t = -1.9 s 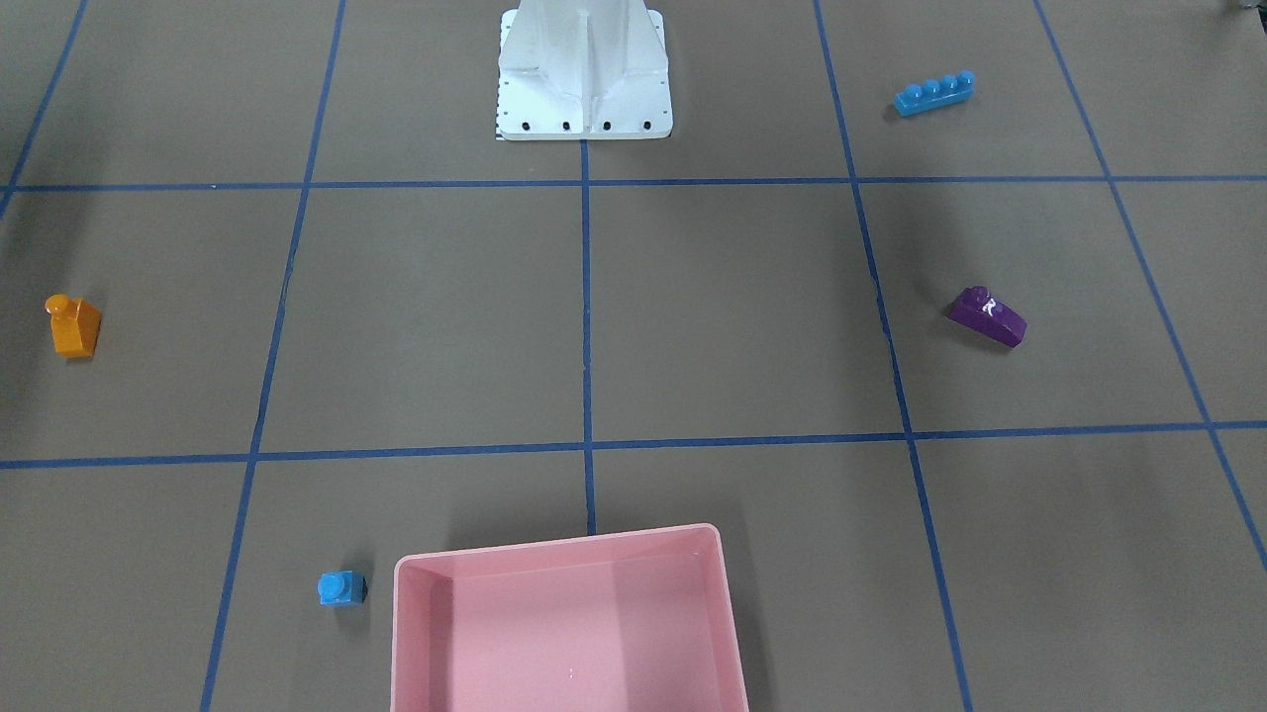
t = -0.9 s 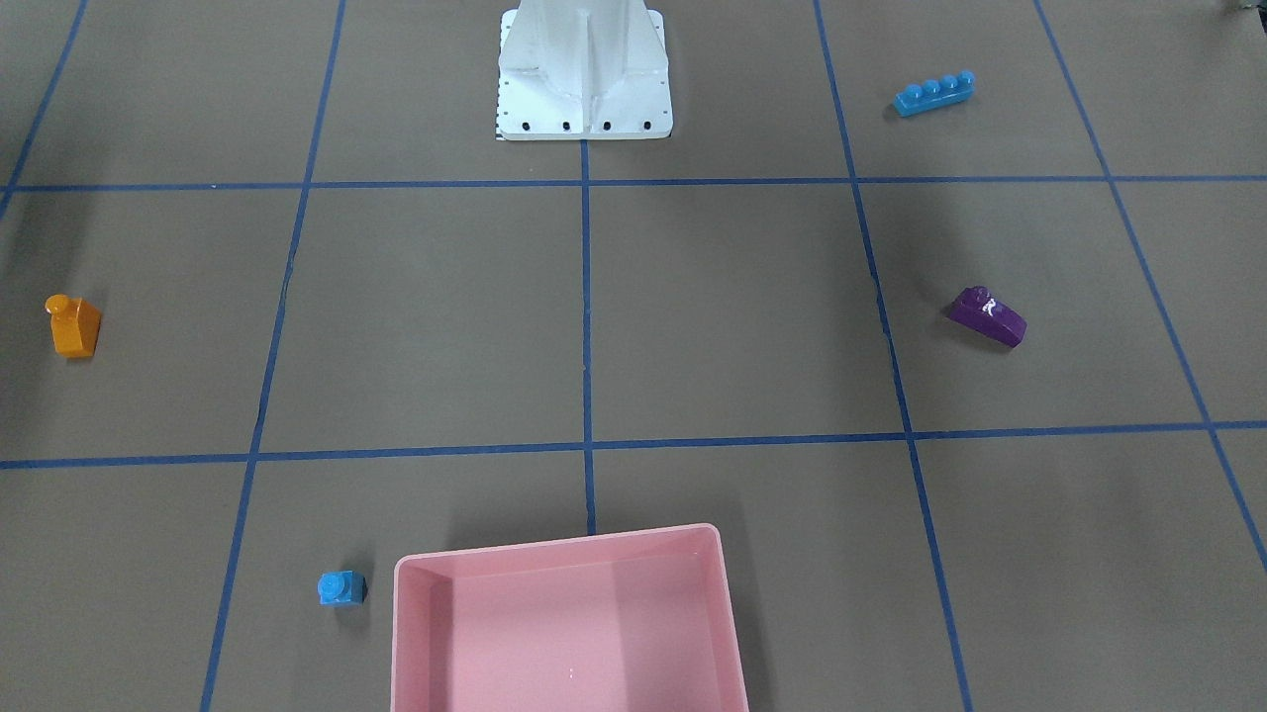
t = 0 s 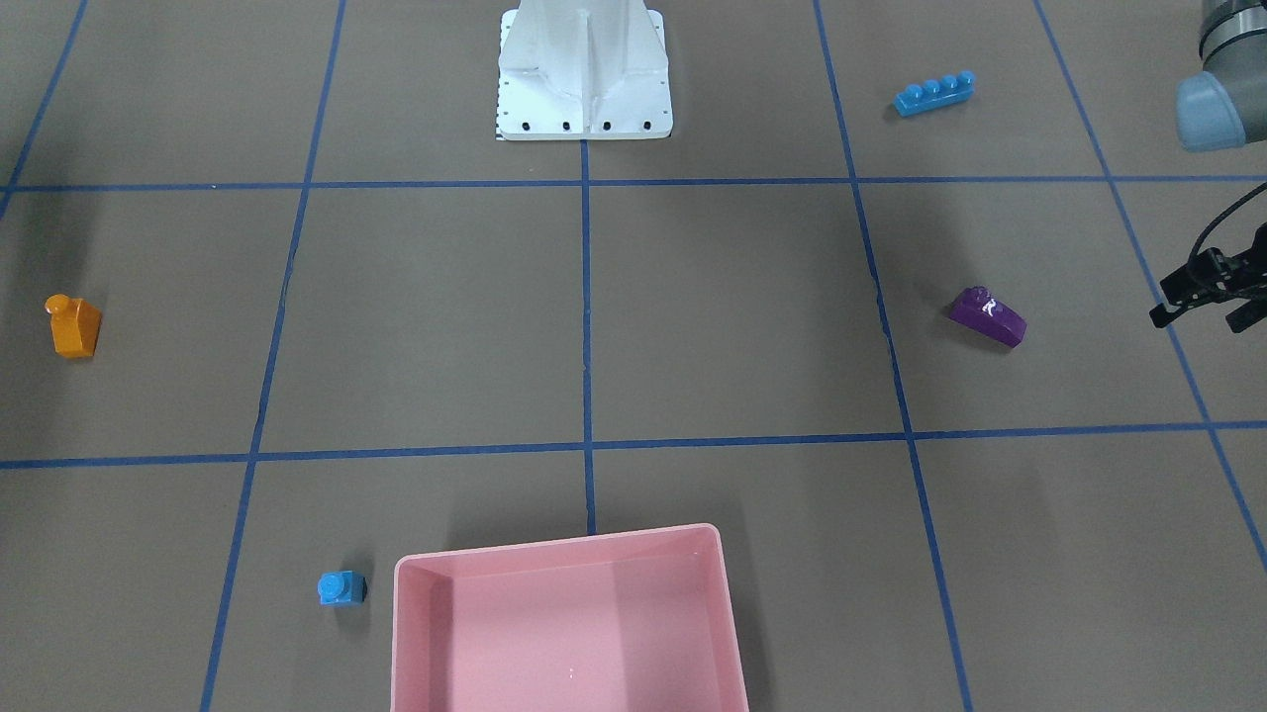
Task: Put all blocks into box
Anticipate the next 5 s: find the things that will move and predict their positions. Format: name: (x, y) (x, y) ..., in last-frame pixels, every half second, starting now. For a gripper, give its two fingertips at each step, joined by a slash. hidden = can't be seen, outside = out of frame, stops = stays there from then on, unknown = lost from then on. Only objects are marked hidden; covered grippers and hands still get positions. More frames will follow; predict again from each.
purple block: (986, 316) (986, 316) (986, 316) (986, 316) (975, 299) (964, 283) (952, 267) (907, 276) (879, 284) (876, 291) (794, 383)
robot's left gripper: (1226, 327)/(1155, 323) (1140, 312)/(1088, 339) (1069, 306)/(1031, 345) (1037, 296)/(1006, 336) (1001, 307)/(975, 338) (981, 309)/(968, 323) (956, 259)/(940, 274) (896, 259)/(877, 276) (888, 273)/(869, 290) (884, 278)/(864, 295) (793, 360)/(771, 381)
robot's right gripper: outside outside outside outside outside outside outside (85, 320)/(4, 328) (97, 325)/(19, 332) (109, 323)/(42, 330) (114, 322)/(69, 327)

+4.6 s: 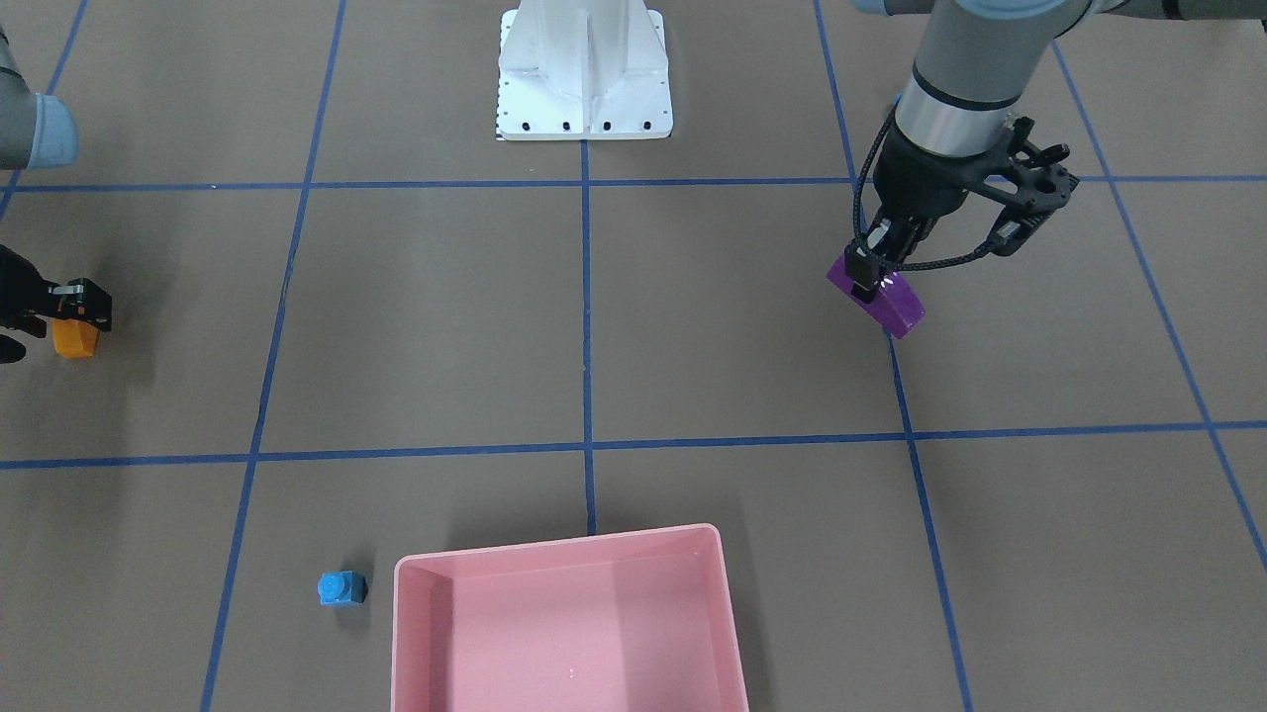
purple block: (875, 293) (774, 405) (673, 517) (600, 597) (592, 601) stops
orange block: (73, 326) (64, 323) (54, 319) (61, 332) (105, 385) (150, 437) (269, 517) (438, 614) (478, 621) (514, 625) (531, 627)
robot's left gripper: (880, 283)/(860, 301) (755, 384)/(733, 408) (600, 512)/(575, 541) (591, 577)/(567, 603) (592, 577)/(552, 616) (650, 545)/(582, 605) (826, 438)/(757, 484) (967, 276)/(886, 303) (1026, 203)/(943, 221) (1034, 192)/(951, 209) (1035, 179)/(951, 194)
robot's right gripper: (113, 322)/(48, 329) (113, 322)/(71, 326) (97, 318)/(69, 322) (53, 312)/(25, 317) (41, 335)/(10, 344) (111, 400)/(73, 409) (329, 518)/(286, 524) (465, 596)/(426, 603) (515, 622)/(459, 632) (445, 638)/(345, 657) (298, 604)/(206, 628)

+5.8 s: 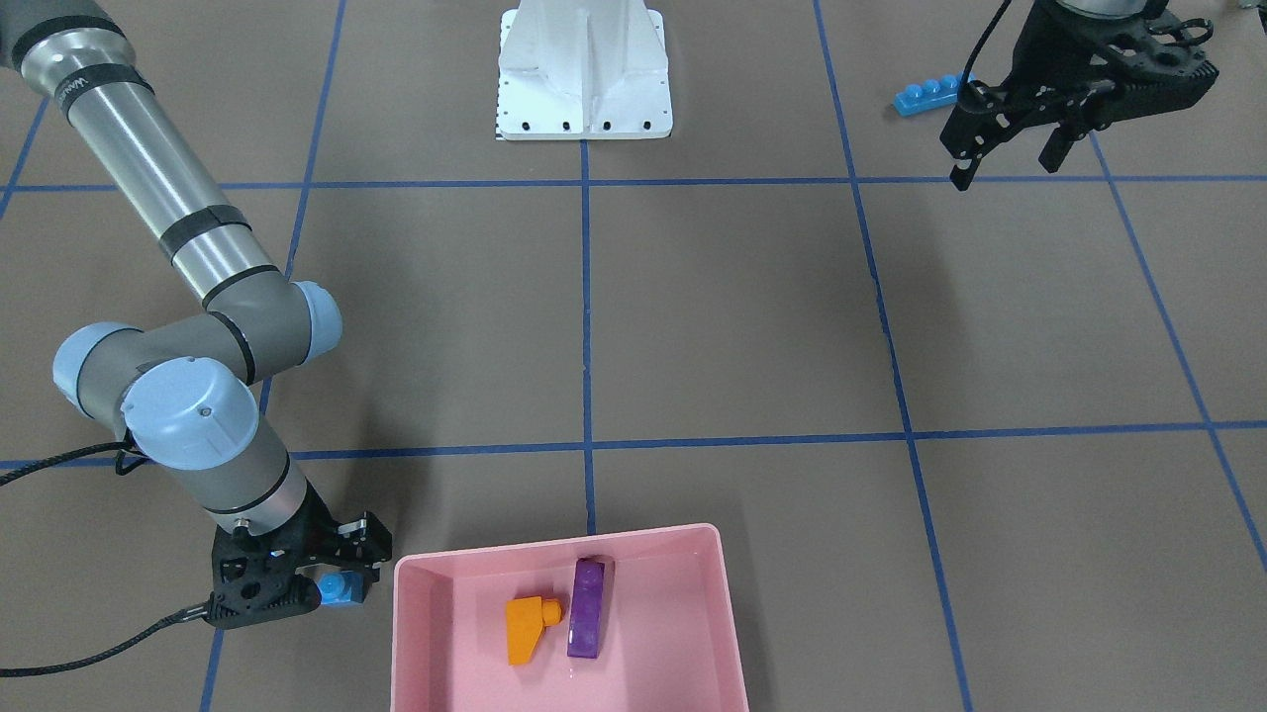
small blue block: (340, 587) (332, 586) (325, 585) (327, 585) (354, 595) (408, 614) (461, 633) (477, 651) (459, 666) stops
robot's left gripper: (1044, 171)/(961, 187) (1042, 173)/(959, 189) (1034, 186)/(952, 203) (1057, 185)/(972, 199) (1033, 147)/(953, 144) (996, 111)/(927, 96) (993, 81)/(929, 63) (984, 66)/(926, 43) (979, 61)/(930, 32) (951, 82)/(910, 52) (947, 97)/(908, 66)
robot's right gripper: (374, 573)/(293, 589) (378, 586)/(320, 598) (343, 587)/(311, 593) (334, 575)/(295, 579) (399, 633)/(358, 631) (490, 648)/(454, 644) (511, 635)/(477, 631) (506, 666)/(440, 662) (450, 692)/(330, 692) (357, 664)/(220, 672) (315, 642)/(175, 653)

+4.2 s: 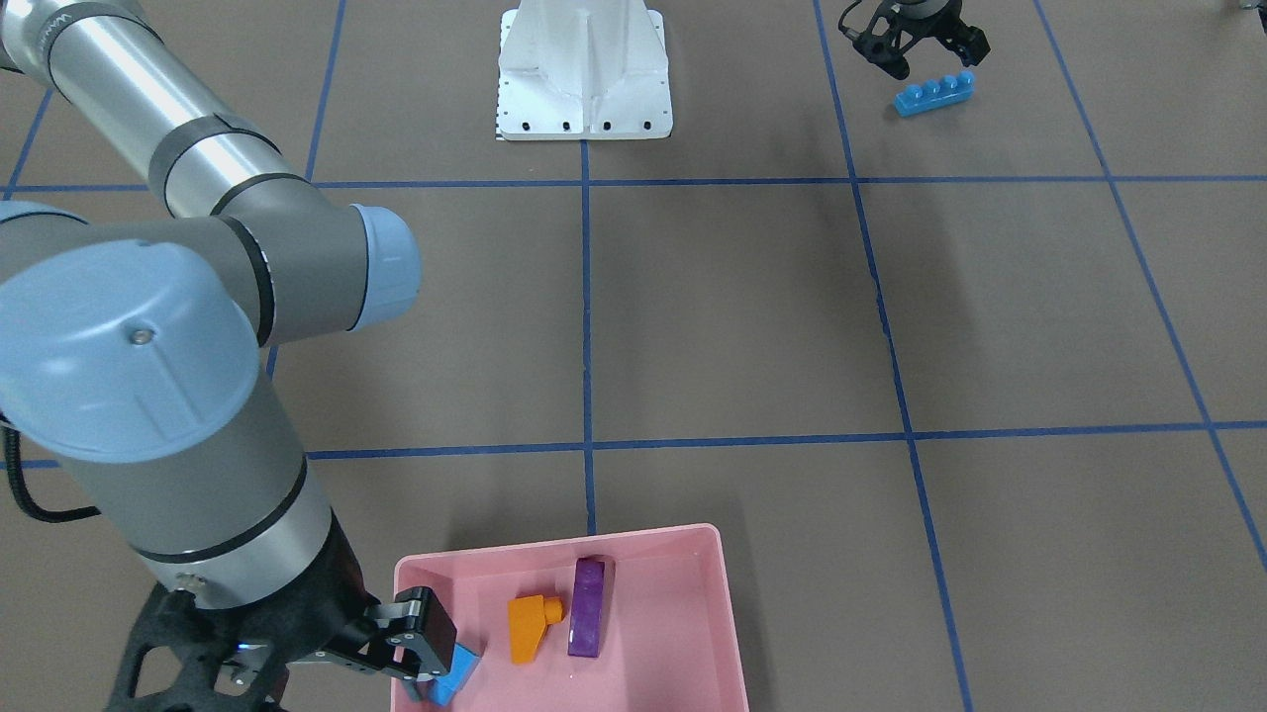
long blue block: (932, 93) (932, 93) (932, 93) (932, 93) (931, 92) (927, 88) (919, 74) (911, 60) (856, 58) (833, 100) (842, 167)
robot's left gripper: (970, 62)/(925, 32) (946, 93)/(906, 63) (948, 96)/(908, 66) (948, 97)/(910, 68) (946, 97)/(913, 71) (941, 94)/(914, 74) (938, 77)/(924, 67) (932, 62)/(917, 53) (873, 33)/(856, 25) (860, 72)/(840, 66) (860, 160)/(837, 155)
robot's right gripper: (419, 686)/(292, 689) (328, 650)/(189, 660) (310, 642)/(169, 652) (306, 641)/(166, 652) (278, 609)/(133, 624) (169, 483)/(3, 501) (27, 394)/outside outside outside outside outside

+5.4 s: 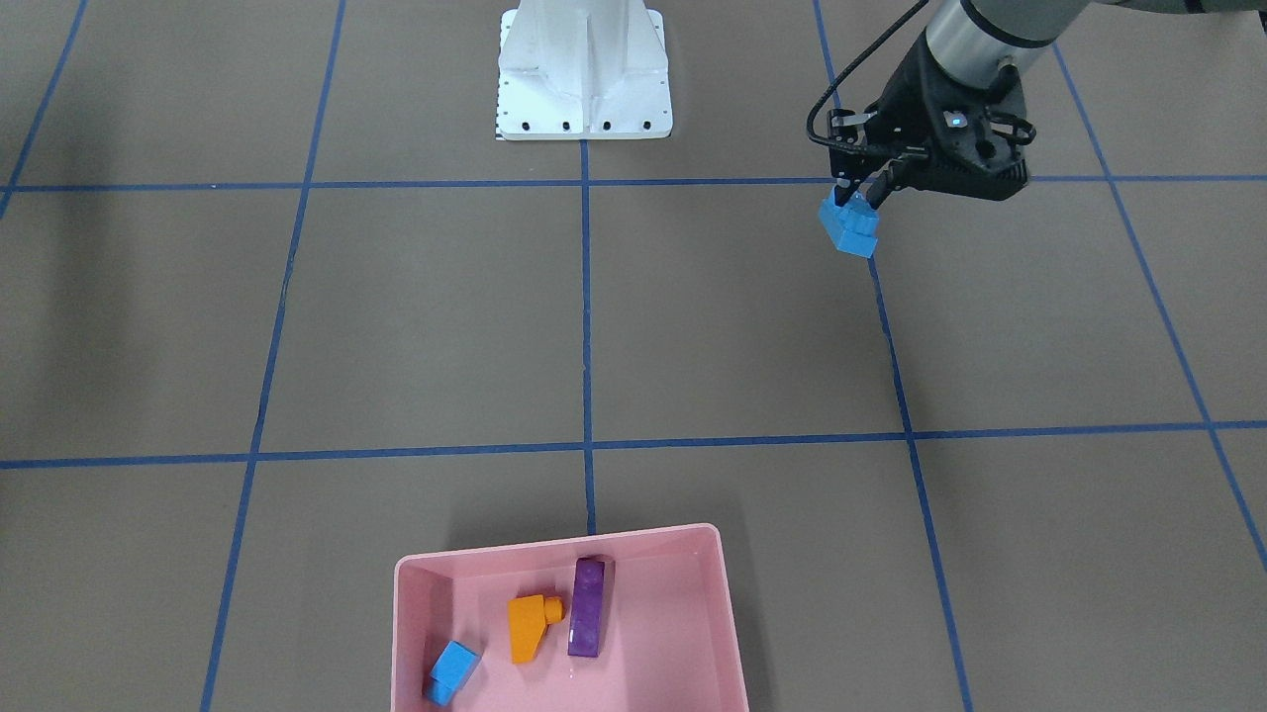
long blue block: (849, 222) (771, 375) (697, 518) (664, 575) (630, 632) (623, 671) (657, 681) (668, 683) (659, 676) (649, 670) (647, 668)
robot's left gripper: (865, 205)/(839, 201) (803, 284)/(772, 282) (710, 502)/(676, 503) (633, 622)/(601, 624) (623, 633)/(591, 635) (622, 640)/(590, 642) (633, 655)/(588, 659) (654, 641)/(551, 648) (648, 637)/(545, 643) (625, 618)/(518, 620) (639, 512)/(530, 511)

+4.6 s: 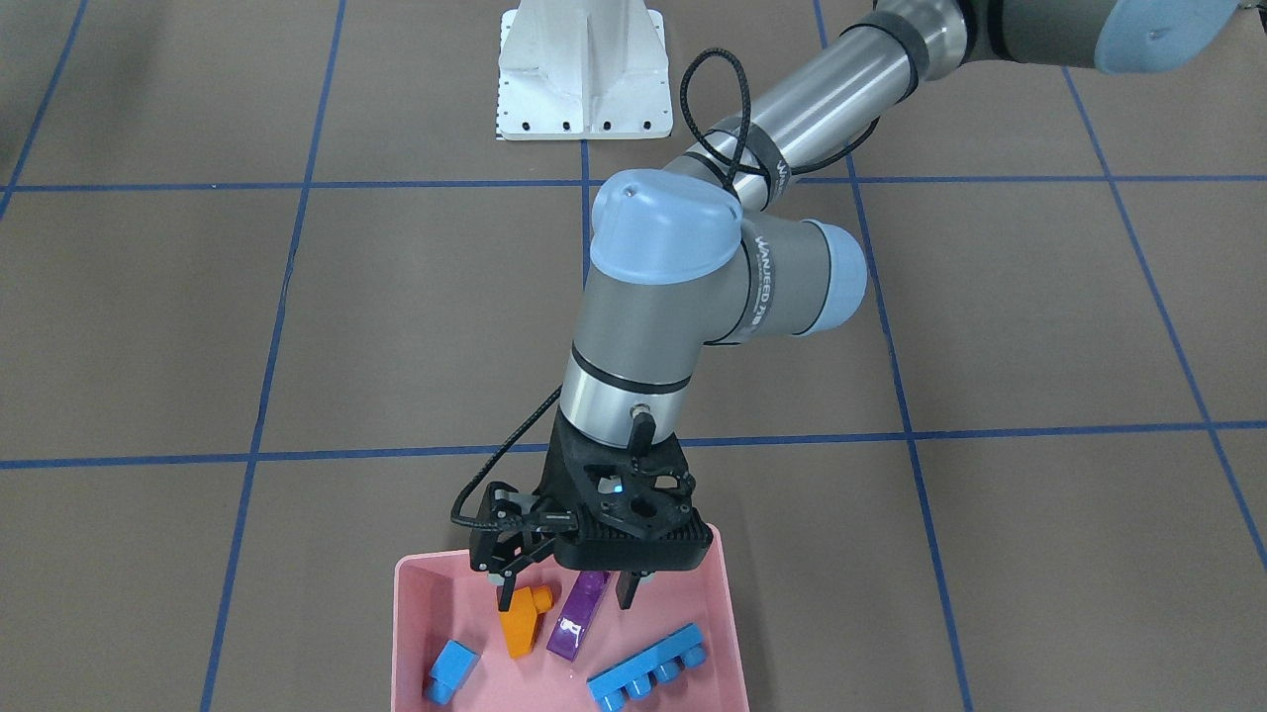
green block: hidden hidden hidden hidden hidden (301, 635) (352, 654) (439, 687) (489, 706) hidden hidden
robot's left gripper: (618, 602)/(509, 602) (654, 491)/(548, 491) (819, 404)/(733, 404) (987, 346)/(906, 344) (1164, 281)/(1080, 280) (1218, 276)/(1137, 278) outside/(1212, 272) outside/(1232, 270) outside/(1240, 271) outside outside
robot's right gripper: outside outside outside outside (23, 441)/outside (244, 622)/(203, 625) (413, 699)/(373, 699) (477, 701)/(438, 699) (498, 700)/(394, 699) (204, 610)/(86, 628) outside

